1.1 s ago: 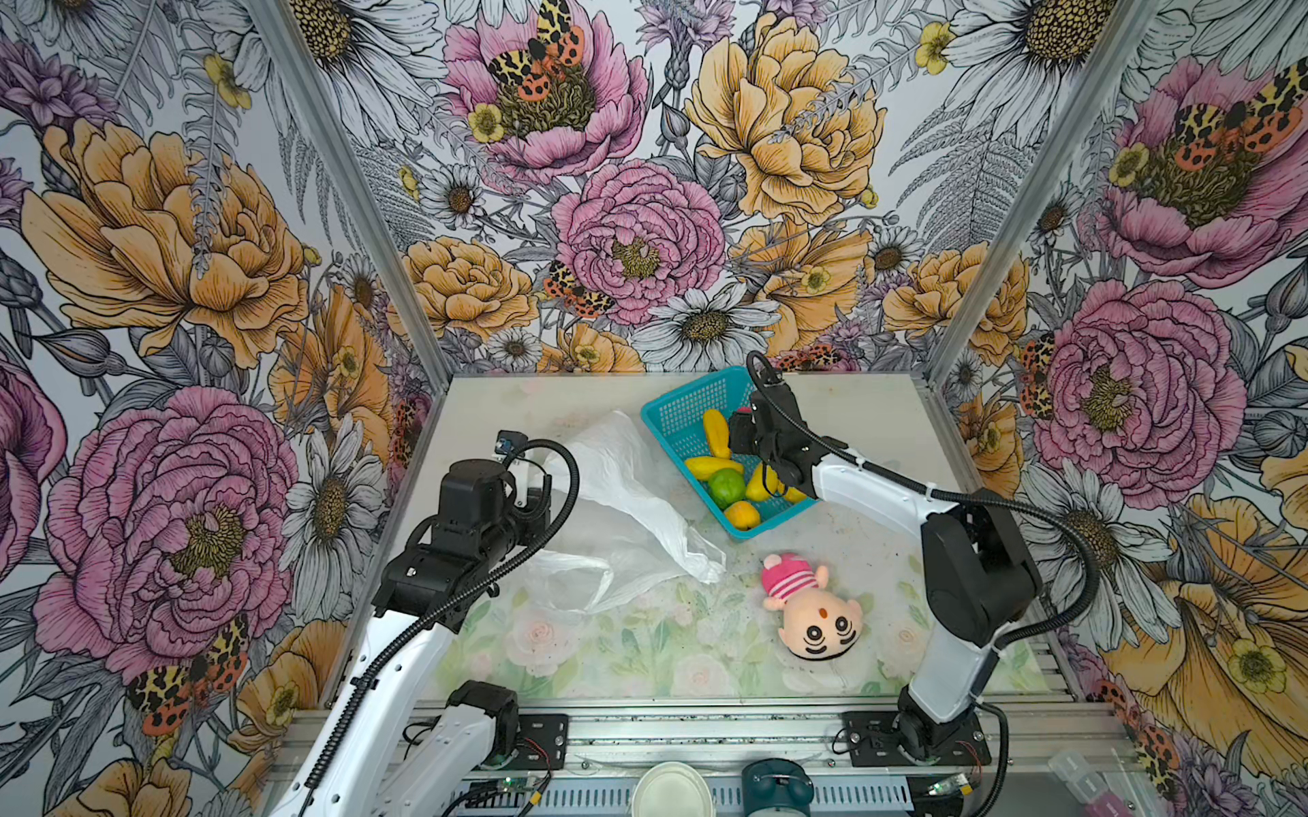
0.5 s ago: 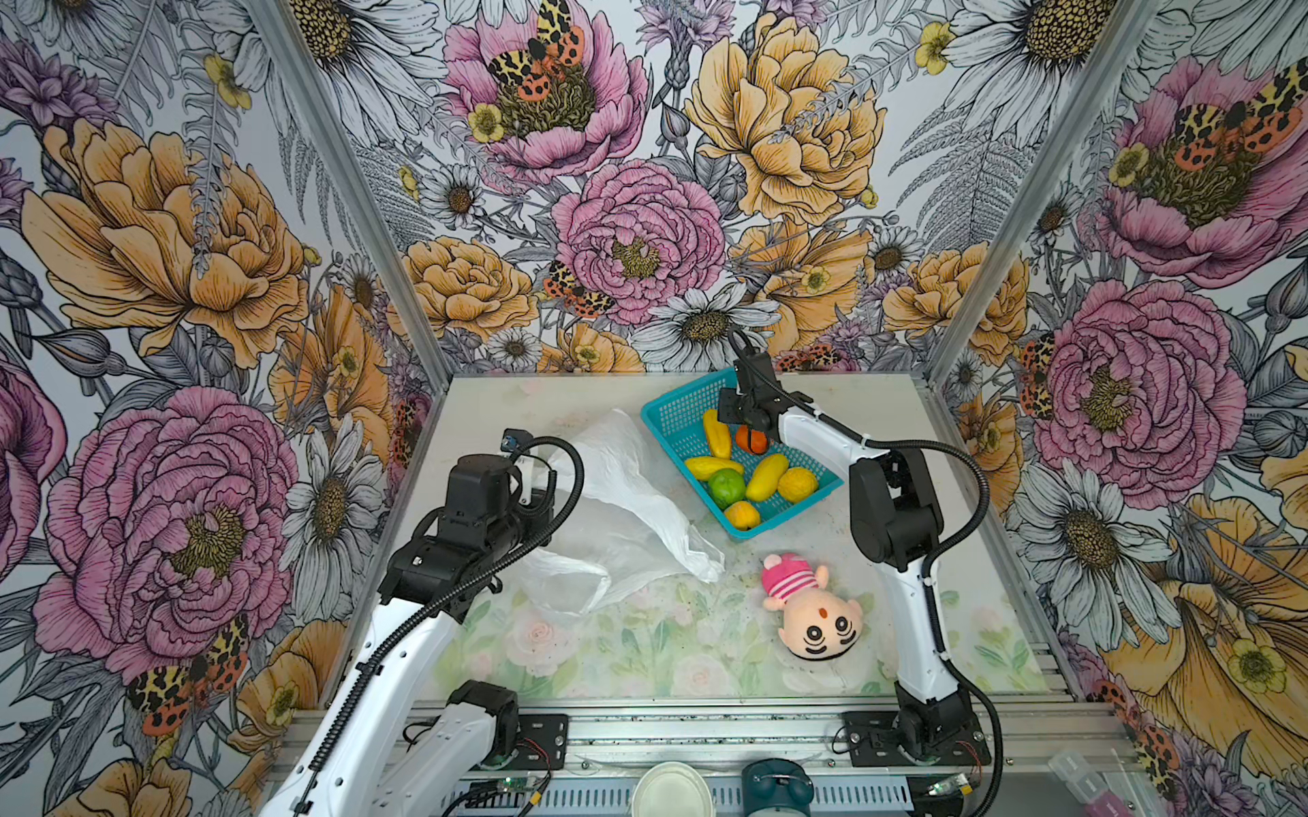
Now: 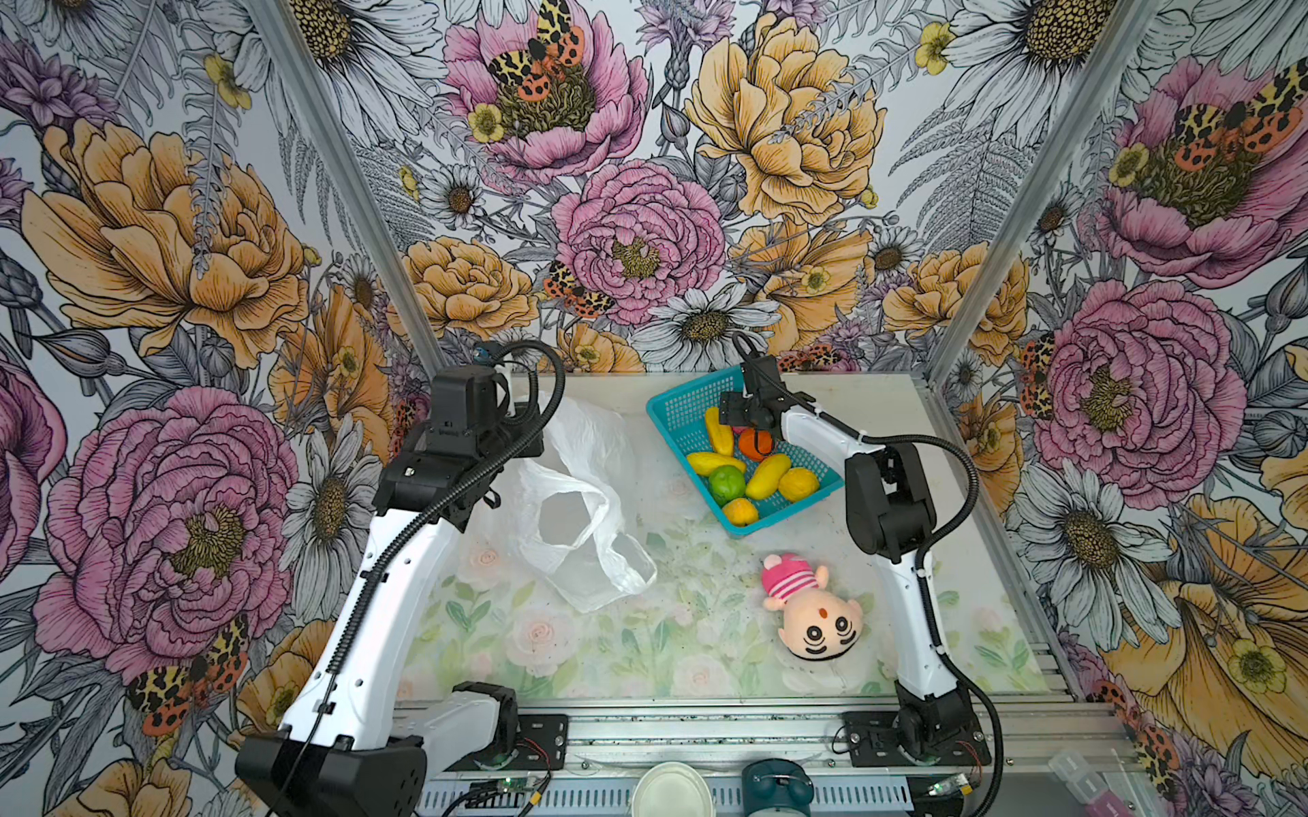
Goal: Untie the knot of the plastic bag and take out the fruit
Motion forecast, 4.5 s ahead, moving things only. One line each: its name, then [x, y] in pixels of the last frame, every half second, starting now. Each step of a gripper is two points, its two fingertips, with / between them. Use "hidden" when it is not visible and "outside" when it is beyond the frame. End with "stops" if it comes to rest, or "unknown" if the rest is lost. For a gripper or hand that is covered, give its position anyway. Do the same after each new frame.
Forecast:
white plastic bag: [574, 502] [569, 479] [592, 465] [602, 458] [595, 458] [595, 458] [595, 458] [597, 458] stops
robot's left gripper: [524, 413]/[525, 413] [548, 384]/[550, 384] [562, 395]/[573, 395] [529, 388]/[588, 387] [418, 506]/[476, 475] [412, 539]/[466, 505] [453, 498]/[507, 480] [485, 468]/[538, 462] [488, 479]/[539, 473] [488, 478]/[539, 471]
robot's right gripper: [722, 407]/[757, 409] [722, 407]/[760, 410] [723, 407]/[760, 410] [724, 408]/[761, 411] [726, 412]/[771, 415] [814, 401]/[865, 418] [885, 502]/[940, 521] [871, 465]/[924, 477] stops

